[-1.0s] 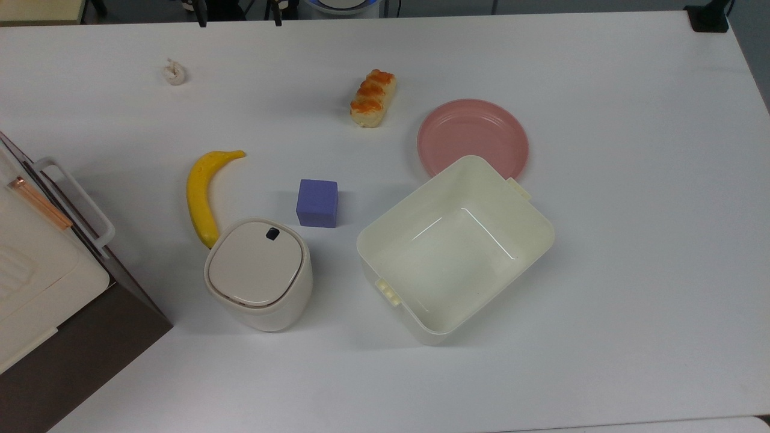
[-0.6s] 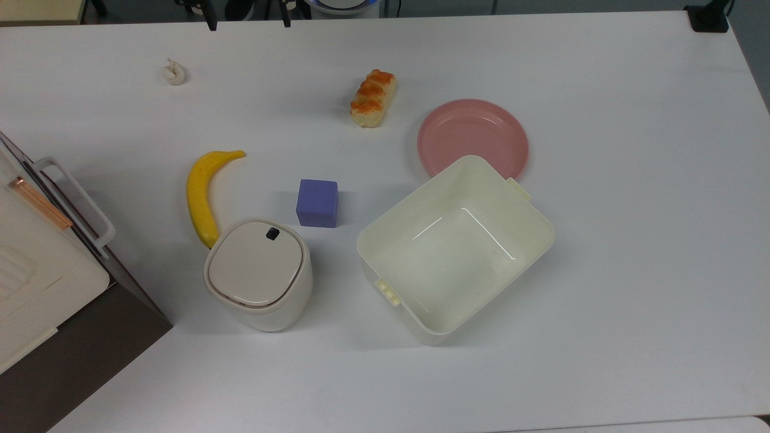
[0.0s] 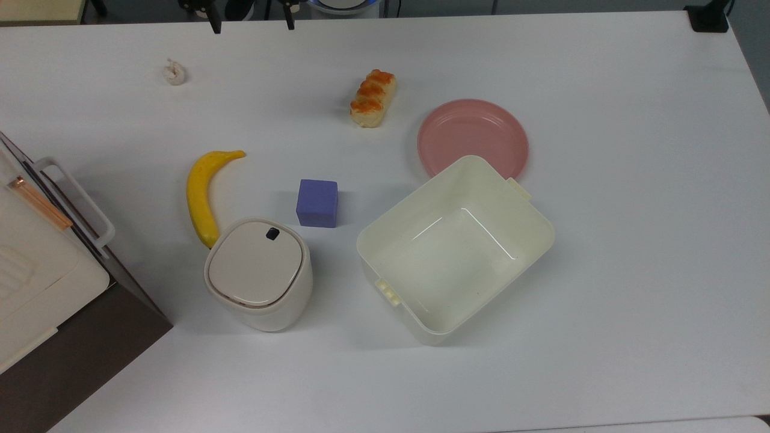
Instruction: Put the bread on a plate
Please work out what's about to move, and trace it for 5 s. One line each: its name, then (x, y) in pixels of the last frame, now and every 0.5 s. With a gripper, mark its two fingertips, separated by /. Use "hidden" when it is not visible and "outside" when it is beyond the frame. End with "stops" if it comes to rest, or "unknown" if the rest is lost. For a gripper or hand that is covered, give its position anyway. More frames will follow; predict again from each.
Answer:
golden bread loaf: (373, 97) (373, 97) (373, 97) (373, 97) (373, 97) (373, 97) (373, 97) (373, 97) (373, 98) (367, 102) (357, 110)
gripper: (222, 30)/(288, 27) (226, 33)/(291, 29) (240, 37)/(303, 33) (280, 51)/(337, 44) (317, 79)/(369, 80) (314, 68)/(363, 68) (345, 81)/(393, 79) (354, 85)/(399, 83) (350, 94)/(392, 93) (362, 100)/(371, 99) (352, 108)/(358, 107)

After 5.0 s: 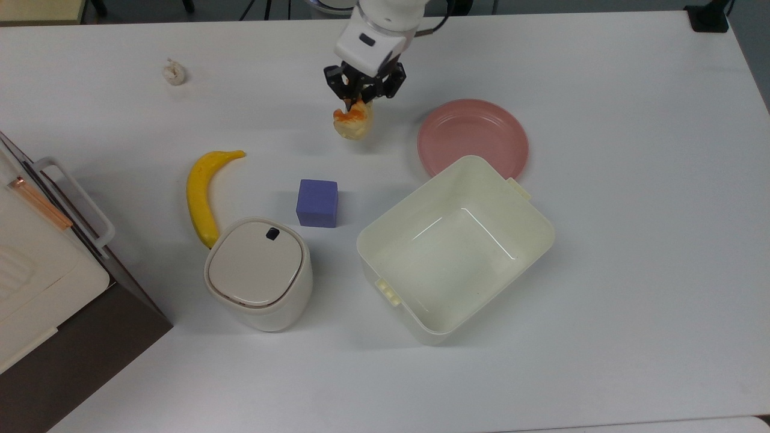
golden bread loaf: (356, 111) (342, 112) (363, 119) (418, 115) (453, 116) (466, 128) (479, 137) (486, 141) stops
gripper: (351, 107)/(357, 107) (336, 102)/(342, 102) (353, 115)/(359, 114) (413, 109)/(419, 108) (451, 107)/(457, 106) (462, 123)/(468, 123) (455, 126)/(487, 125) (427, 107)/(473, 105) (316, 82)/(374, 81) (243, 57)/(307, 61) (214, 43)/(278, 48)

